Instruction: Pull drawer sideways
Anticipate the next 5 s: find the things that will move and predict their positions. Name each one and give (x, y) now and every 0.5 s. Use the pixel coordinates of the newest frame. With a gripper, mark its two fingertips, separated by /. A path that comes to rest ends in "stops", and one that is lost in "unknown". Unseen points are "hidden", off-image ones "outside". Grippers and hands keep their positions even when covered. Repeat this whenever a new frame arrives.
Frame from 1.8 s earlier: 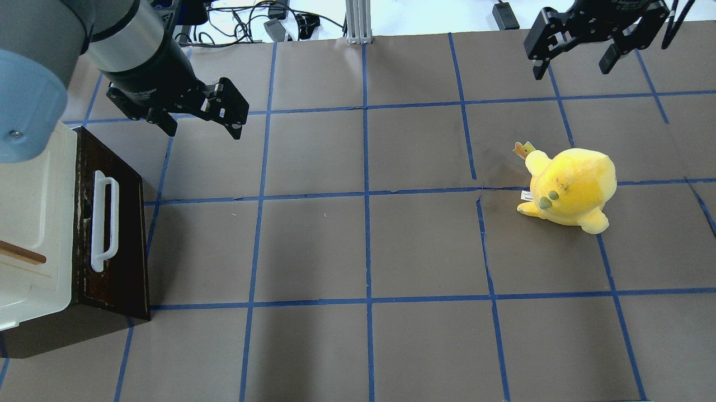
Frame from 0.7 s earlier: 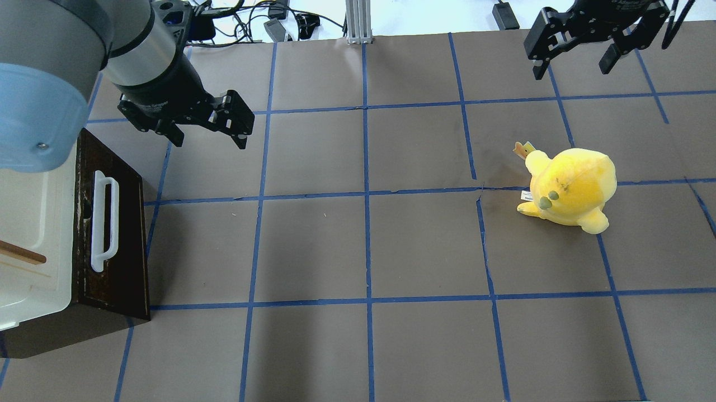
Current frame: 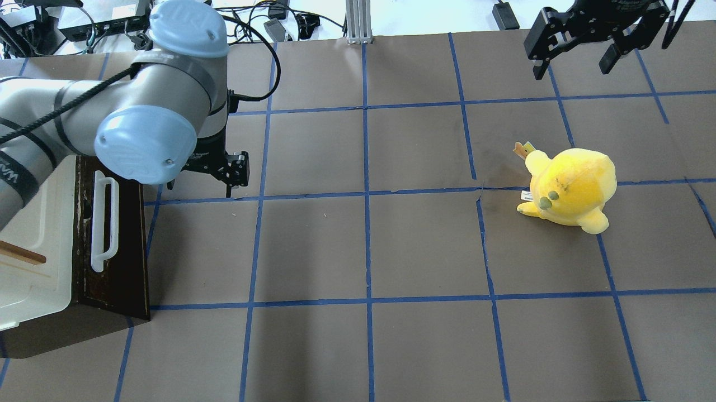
robot's left gripper: (175, 187)/(228, 193) (133, 204)/(180, 223) (118, 189)/(154, 216) (109, 181)/(142, 211) (101, 179)/(134, 210) (92, 181)/(125, 212) (97, 194)/(110, 206) (100, 197)/(109, 205) (105, 198)/(114, 206) (111, 197)/(120, 205) (116, 193)/(124, 201)

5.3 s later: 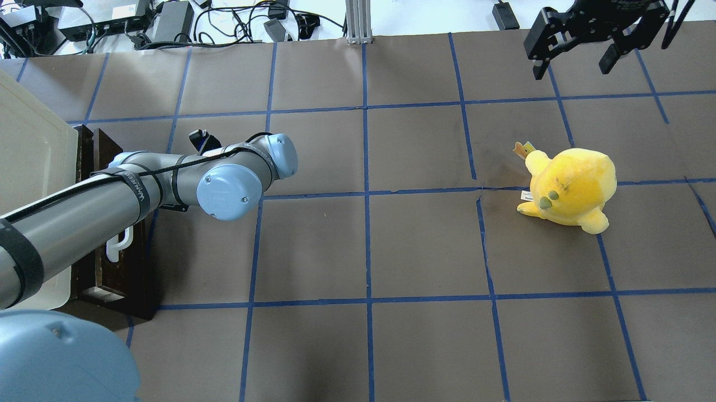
dark wooden drawer with white handle: (97, 216) (103, 214) (108, 213) (113, 212) (116, 211) (122, 208) (125, 212) stops
robot's left gripper: (120, 189)/(128, 198) (125, 188)/(133, 196) (135, 184)/(142, 192) (143, 180)/(150, 189) (147, 178)/(154, 187) (158, 174)/(164, 183) (174, 173)/(175, 175) (176, 171)/(177, 172) (181, 144)/(211, 167) (194, 143)/(246, 160) (206, 146)/(262, 153)

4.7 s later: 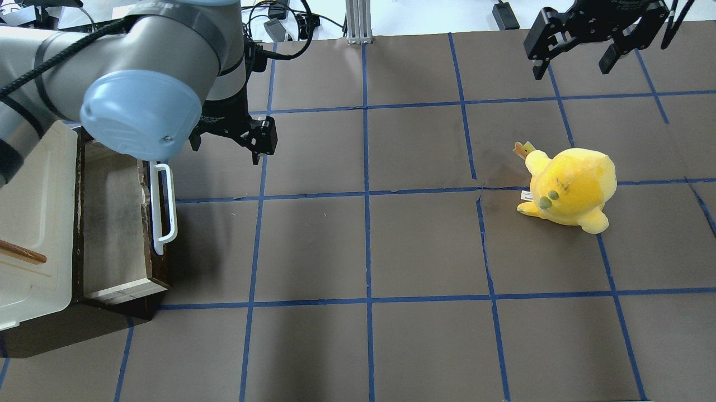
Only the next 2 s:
robot's left gripper: (200, 148)/(254, 160) (205, 139)/(262, 144) (198, 127)/(257, 130) (193, 121)/(253, 122) (190, 124)/(250, 125)

